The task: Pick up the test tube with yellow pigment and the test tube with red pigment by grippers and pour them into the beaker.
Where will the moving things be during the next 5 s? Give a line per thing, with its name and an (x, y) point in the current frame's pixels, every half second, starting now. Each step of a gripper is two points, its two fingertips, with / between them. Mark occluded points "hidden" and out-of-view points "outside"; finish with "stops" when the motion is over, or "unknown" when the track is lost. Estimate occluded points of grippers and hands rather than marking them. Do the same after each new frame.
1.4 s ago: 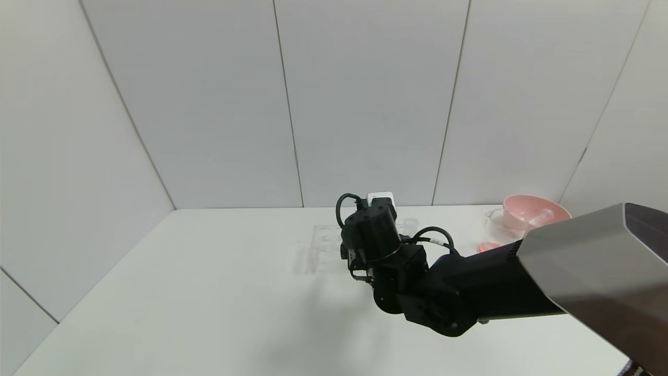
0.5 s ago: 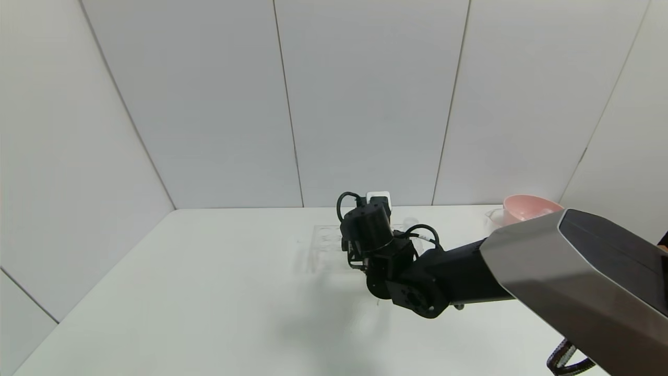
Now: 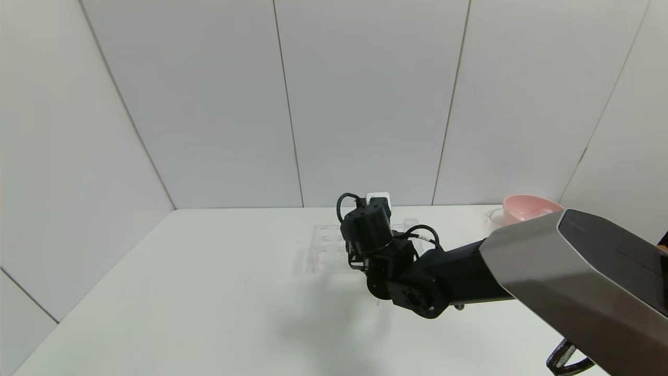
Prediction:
test tube with yellow pigment: hidden hidden hidden hidden hidden hidden (436, 252) (502, 239) (549, 217) (569, 202) (556, 200)
robot's right gripper: (355, 233)/(393, 232) (369, 234)/(380, 233) (369, 233)/(380, 233) (370, 214)/(382, 214) (371, 205)/(384, 205) (380, 227)/(393, 225) (418, 247)/(429, 241) (503, 236)/(509, 230) (549, 203)/(555, 199) (573, 199)/(578, 194) (556, 196)/(560, 189)

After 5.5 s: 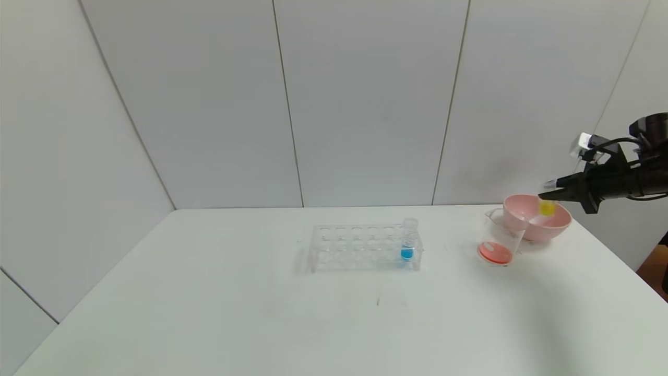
test tube with yellow pigment: (548, 197) (544, 197) (547, 200) (549, 197) (548, 196) (547, 196) (546, 199) (545, 203) (541, 204) (535, 206) (530, 207)
robot's right gripper: (543, 195)/(546, 188) (537, 196)/(540, 187) (540, 201)/(542, 192) (542, 199)/(543, 189) (543, 199)/(544, 189) (543, 199)/(543, 189) (539, 200)/(538, 190) (542, 209)/(539, 198) stops

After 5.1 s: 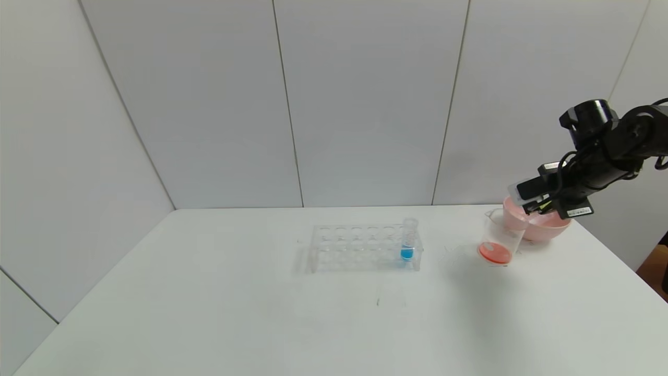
test tube with yellow pigment: (529, 207) (525, 210) (524, 209) (520, 213) (516, 216) (515, 216) (515, 215) (516, 214) (516, 210) (515, 195) (527, 171)
robot's right gripper: (541, 211)/(536, 200) (542, 211)/(537, 200) (542, 208)/(536, 198) (545, 207)/(538, 197) (545, 205)/(537, 195) (543, 206)/(535, 196) (545, 204)/(537, 194) (546, 202)/(538, 192) (548, 199)/(540, 189) (532, 190)/(525, 180) (528, 179)/(527, 167)

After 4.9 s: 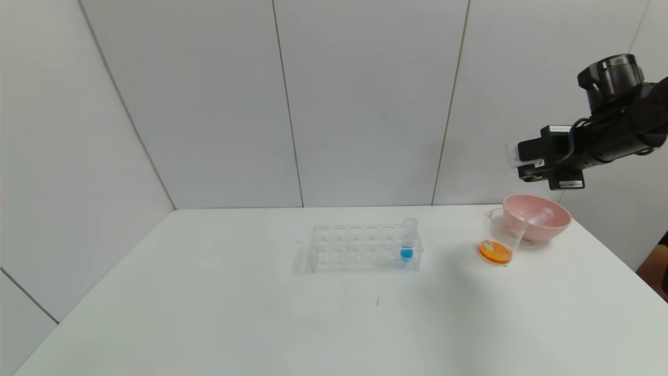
test tube with yellow pigment: (527, 170) (526, 175) (558, 172) (591, 155) (618, 138) (606, 134) (571, 162) (558, 184) (546, 199) stops
robot's right gripper: (525, 178)/(523, 166) (524, 177)/(526, 167) (553, 182)/(556, 174) (588, 165)/(592, 162) (619, 128)/(627, 130) (607, 124)/(618, 125) (569, 155)/(578, 156) (555, 175)/(564, 176) (546, 189)/(555, 189) stops

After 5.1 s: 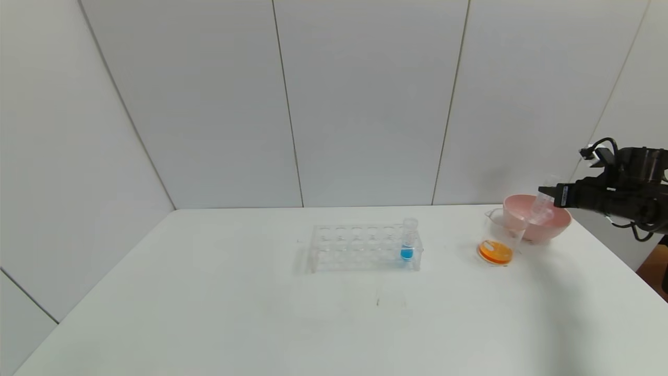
test tube with yellow pigment: (542, 200) (538, 202) (533, 212) (532, 216) stops
robot's right gripper: (542, 189)/(551, 189) (538, 189)/(550, 188) (532, 188)/(558, 187) (531, 189)/(561, 188) (527, 188)/(564, 187) (518, 175)/(563, 176) (571, 172)/(627, 170) outside outside stops

